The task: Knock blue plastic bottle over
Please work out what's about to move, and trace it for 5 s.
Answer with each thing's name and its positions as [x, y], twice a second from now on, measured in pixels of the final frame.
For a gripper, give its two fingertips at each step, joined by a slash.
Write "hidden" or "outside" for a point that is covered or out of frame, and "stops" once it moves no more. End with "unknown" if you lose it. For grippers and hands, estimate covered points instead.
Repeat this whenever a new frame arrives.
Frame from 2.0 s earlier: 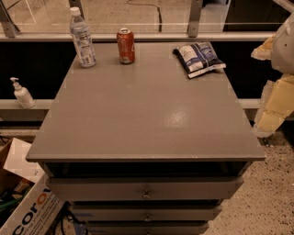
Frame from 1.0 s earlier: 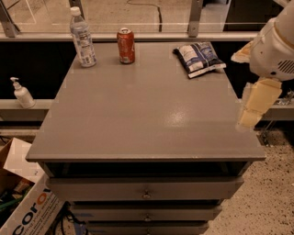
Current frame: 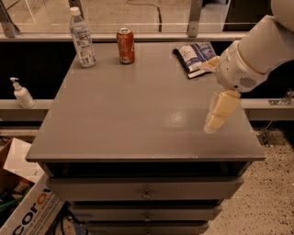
red Coca-Cola can: [126, 46] [126, 46] [126, 46] [126, 46] [126, 46] [126, 46] [126, 46] [123, 45] [121, 44] [119, 45] [118, 45]
robot gripper: [209, 130]/[201, 67] [196, 122]/[195, 63] [175, 110]/[182, 60] [153, 95]/[167, 57] [140, 86]/[157, 52] [131, 79]/[150, 46] [119, 70]/[140, 39] [107, 66]/[128, 38] [98, 61]/[119, 35] [90, 60]/[113, 35] [82, 61]/[107, 37]

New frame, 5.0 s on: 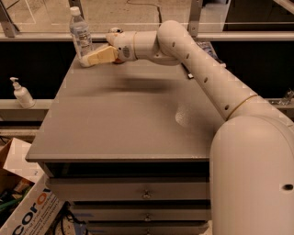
clear plastic water bottle: [83, 39] [83, 39] [83, 39] [83, 39] [83, 39] [83, 39] [80, 40] [83, 41] [88, 38] [94, 37] [105, 41]
robot gripper: [82, 61]/[107, 37] [76, 61]/[103, 38] [71, 60]/[99, 39] [73, 57]/[100, 39] [72, 55]/[97, 39] [67, 51]/[90, 38] [67, 47]/[79, 39] [70, 46]/[81, 39] [76, 45]/[87, 38] [83, 45]/[93, 37] [95, 52]/[105, 43]

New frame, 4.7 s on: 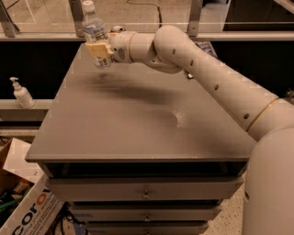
clear plastic water bottle: [97, 38] [109, 43] [123, 48] [137, 52] [148, 52] [149, 53] [149, 55] [152, 59] [161, 63] [169, 67] [170, 73]
robot gripper: [86, 47]/[96, 39] [100, 55]/[109, 45] [116, 62]/[123, 50] [131, 67]/[137, 54] [144, 67]/[148, 55] [144, 68]/[148, 56] [146, 70]/[150, 57] [150, 73]/[154, 59] [157, 76]/[161, 62] [165, 79]/[168, 65] [166, 84]/[170, 70]

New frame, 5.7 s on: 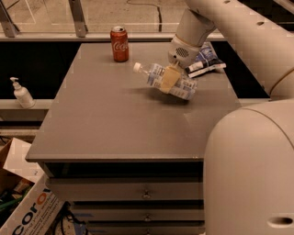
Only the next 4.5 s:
clear plastic water bottle: [168, 81] [164, 84] [160, 86] [157, 90] stops
robot gripper: [164, 91]/[169, 77] [161, 94]/[167, 75] [158, 98]/[165, 72] [158, 99]/[164, 70] [162, 93]/[162, 66] [167, 93]/[165, 55] [172, 92]/[170, 47] [174, 90]/[171, 41] [181, 87]/[175, 40] [195, 86]/[192, 38]

